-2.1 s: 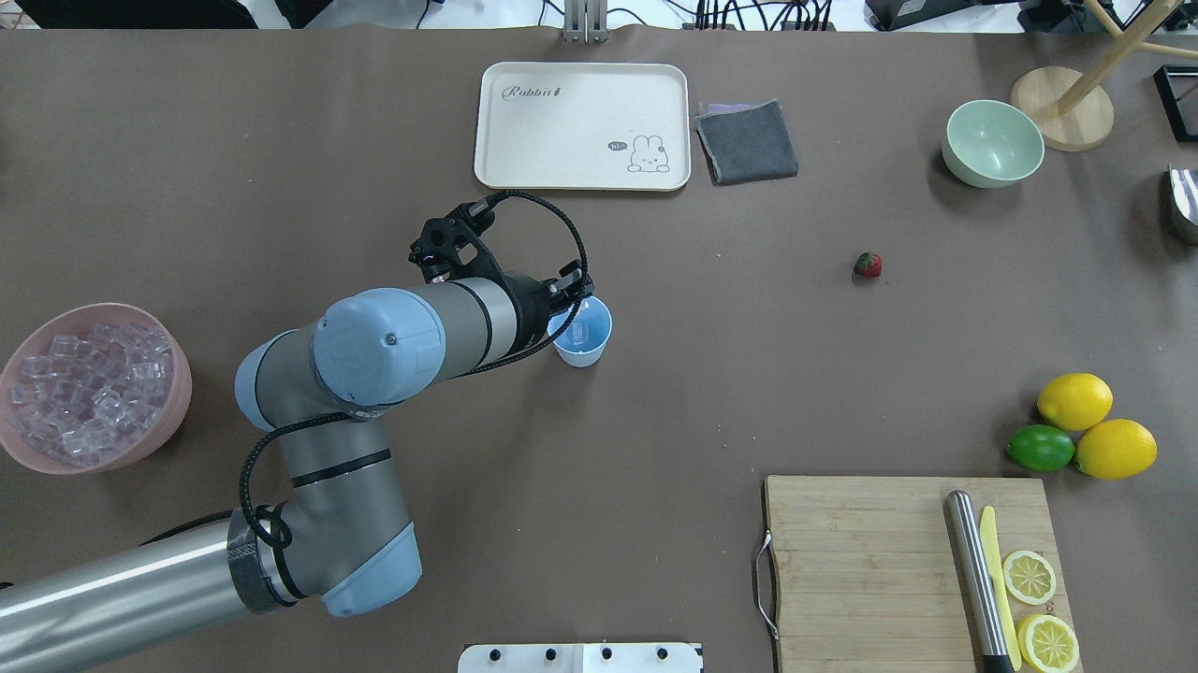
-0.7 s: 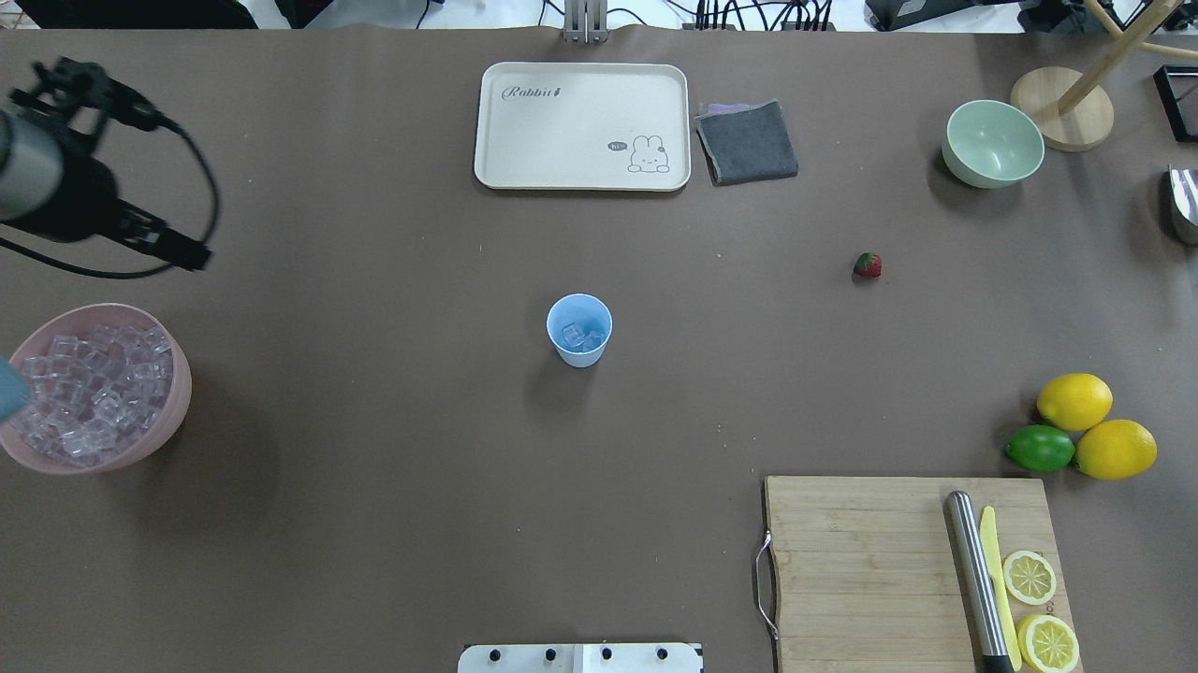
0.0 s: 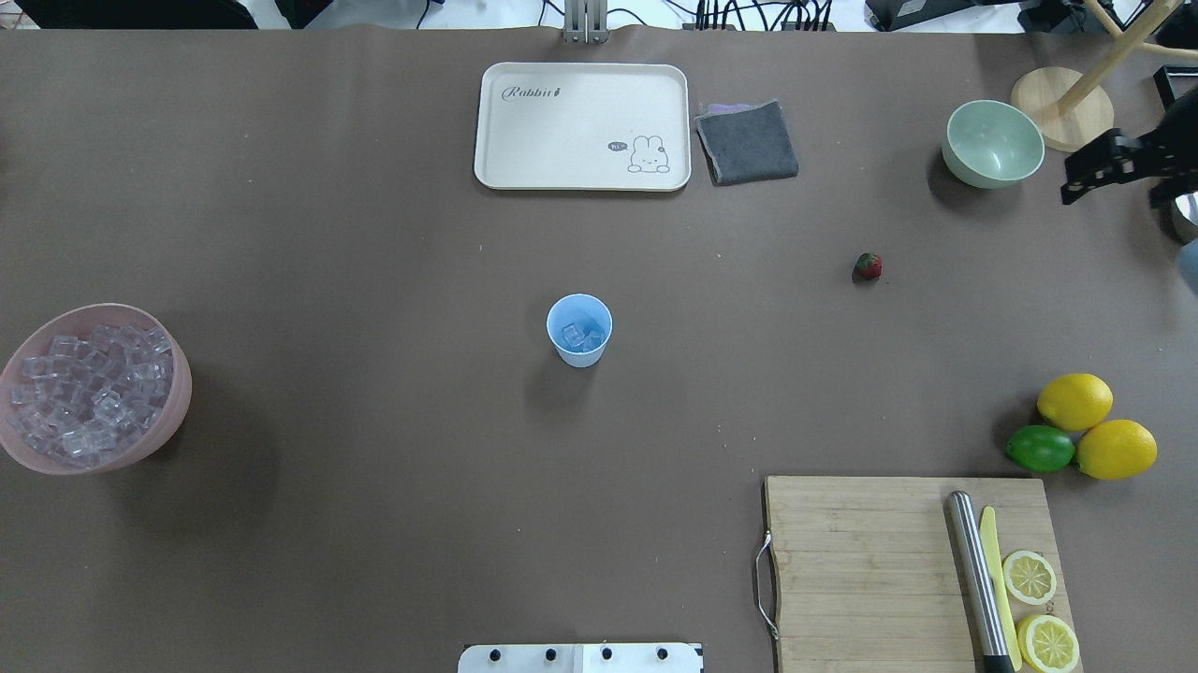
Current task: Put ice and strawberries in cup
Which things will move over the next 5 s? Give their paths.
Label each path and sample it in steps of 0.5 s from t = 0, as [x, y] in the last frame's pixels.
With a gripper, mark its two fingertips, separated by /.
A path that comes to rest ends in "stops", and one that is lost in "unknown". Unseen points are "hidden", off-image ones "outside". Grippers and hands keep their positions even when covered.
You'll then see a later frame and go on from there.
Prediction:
red strawberry: [869, 265] [869, 265] [869, 265] [869, 265] hidden hidden hidden [790, 208] [689, 243] hidden hidden
robot's right gripper: [1073, 198]/[1155, 200] [946, 216]/[1020, 220] [886, 251]/[954, 258] [843, 255]/[907, 261] [830, 263]/[889, 268] [839, 266]/[877, 269] [845, 243]/[869, 245] [764, 211]/[791, 213] [641, 263]/[670, 267] [573, 300]/[602, 306] [555, 313]/[583, 318]

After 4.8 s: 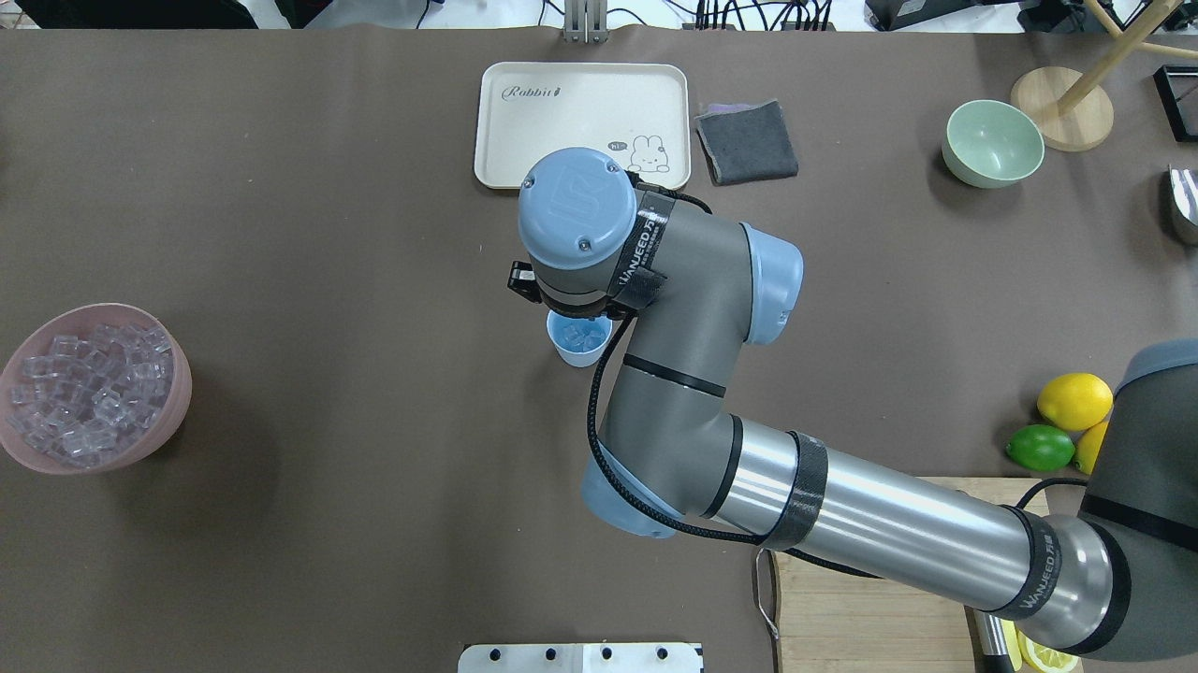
robot's right gripper: [559, 307]/[587, 313] [539, 302]/[585, 312] [567, 248]/[637, 268] [786, 176]/[857, 187] [1139, 192]/outside outside outside outside stops

